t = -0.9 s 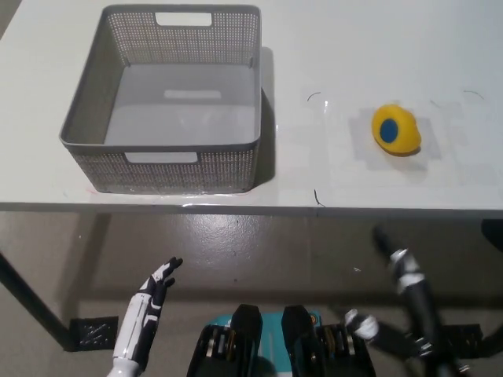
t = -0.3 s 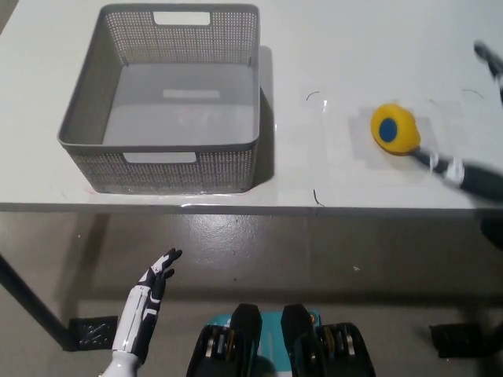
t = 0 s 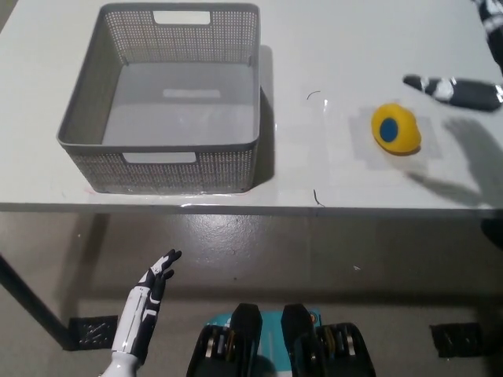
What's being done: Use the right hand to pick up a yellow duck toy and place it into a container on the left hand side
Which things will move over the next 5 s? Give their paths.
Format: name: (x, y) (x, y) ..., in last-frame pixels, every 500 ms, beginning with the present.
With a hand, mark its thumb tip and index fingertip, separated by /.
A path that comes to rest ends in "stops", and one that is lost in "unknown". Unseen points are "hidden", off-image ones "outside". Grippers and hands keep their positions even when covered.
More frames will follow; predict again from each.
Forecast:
left robot hand: (172, 272)/(174, 251) (172, 273)/(174, 253) (172, 273)/(174, 252) (175, 272)/(178, 250) (175, 275)/(182, 246) (175, 276)/(183, 244) (175, 273)/(184, 241) (175, 270)/(184, 237) (175, 268)/(184, 234) (176, 264)/(185, 230) (176, 261)/(186, 227)
right robot hand: (404, 79)/(464, 0) (389, 38)/(436, 0) (421, 69)/(447, 9) (416, 92)/(443, 44) (392, 85)/(416, 38) (377, 91)/(398, 45) (374, 105)/(394, 60) (375, 123)/(395, 79) (374, 140)/(395, 97) (373, 147)/(393, 105) (378, 139)/(394, 98)

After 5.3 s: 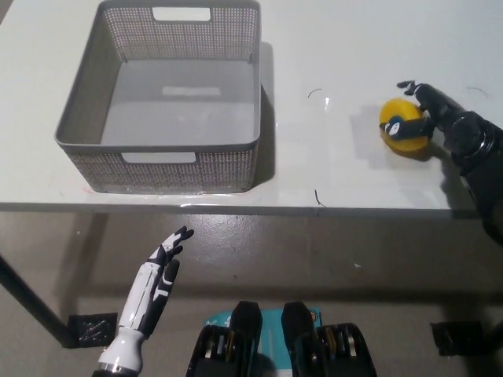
yellow rubber duck: (403, 126) (406, 90) hidden hidden (155, 59) (172, 152) stops
left robot hand: (176, 261)/(186, 227) (172, 259)/(181, 225) (172, 259)/(180, 226) (176, 262)/(183, 229) (182, 261)/(190, 228) (187, 258)/(194, 225) (187, 258)/(195, 225) (187, 258)/(195, 225) (181, 256)/(189, 223) (174, 253)/(182, 221) (155, 249)/(166, 218)
right robot hand: (380, 126)/(397, 85) (384, 90)/(402, 51) outside outside (116, 30)/(135, 0) (132, 58)/(156, 0) outside (301, 69)/(346, 0) (318, 178)/(361, 111) (339, 315)/(380, 250) (353, 297)/(395, 228)

